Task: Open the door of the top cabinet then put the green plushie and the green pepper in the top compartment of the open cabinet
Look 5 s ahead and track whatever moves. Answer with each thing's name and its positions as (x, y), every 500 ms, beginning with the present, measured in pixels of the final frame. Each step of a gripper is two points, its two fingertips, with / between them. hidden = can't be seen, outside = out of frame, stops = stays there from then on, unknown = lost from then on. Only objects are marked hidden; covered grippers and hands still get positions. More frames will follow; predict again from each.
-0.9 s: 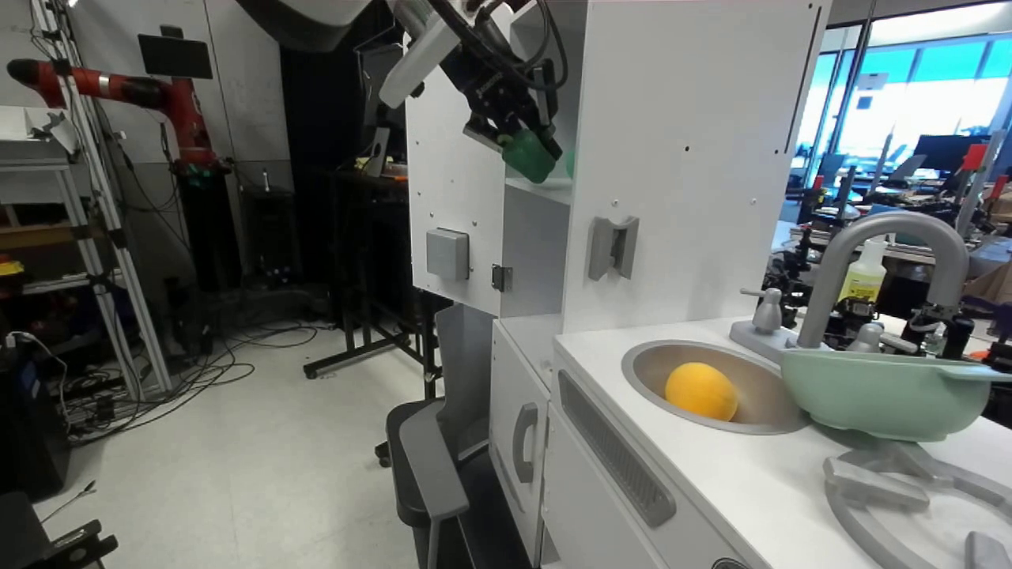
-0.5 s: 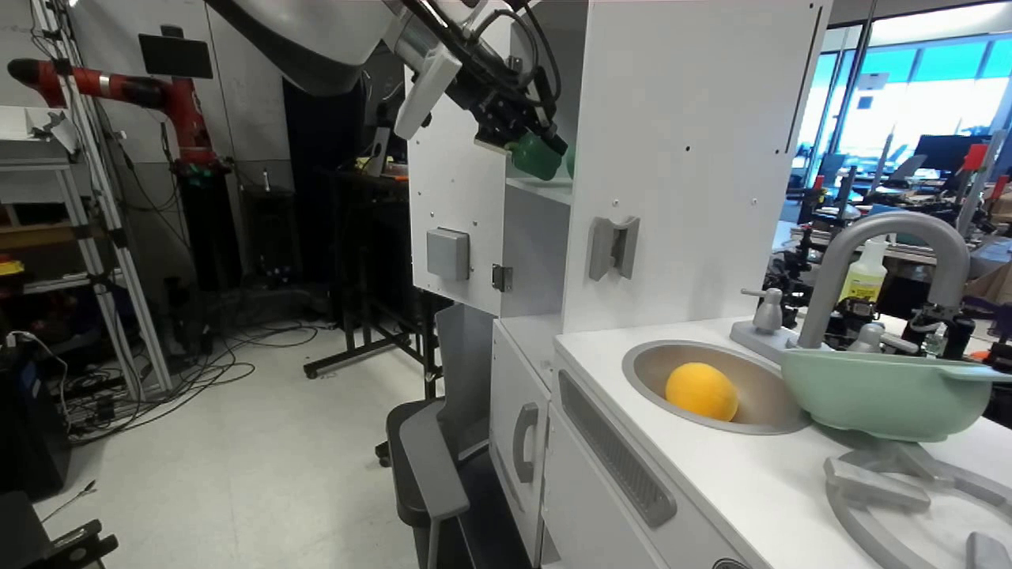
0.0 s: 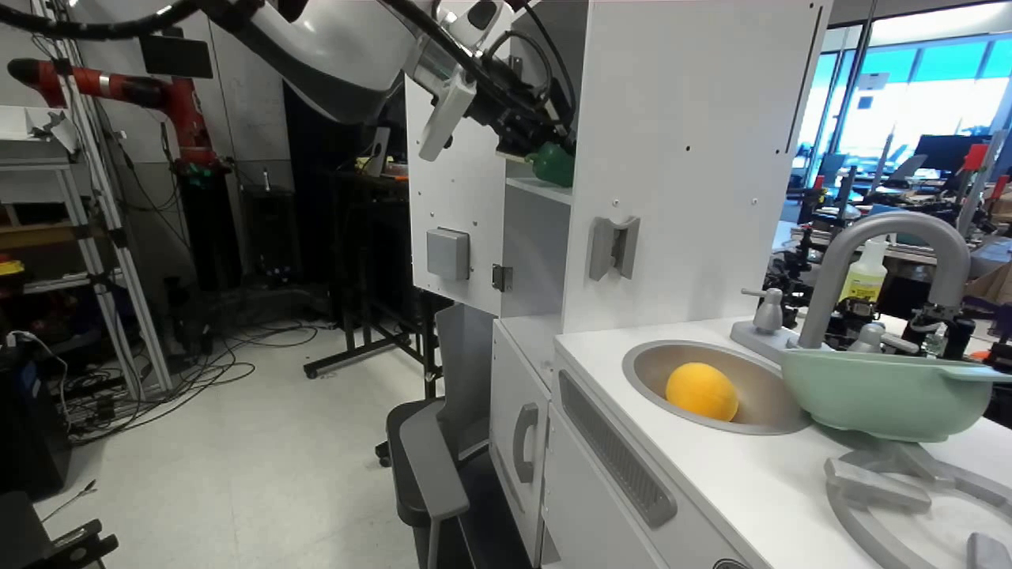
green pepper: (553, 163) (577, 163) (584, 166) stops
gripper: (582, 156)/(572, 165) (609, 154)/(598, 163) (623, 145)/(608, 160) (627, 130)/(591, 164) (609, 126)/(572, 159) (584, 122)/(548, 152) (528, 119)/(487, 147) (461, 130)/(407, 156) (379, 164)/(307, 183) (256, 167)/(173, 181) (3, 73)/outside

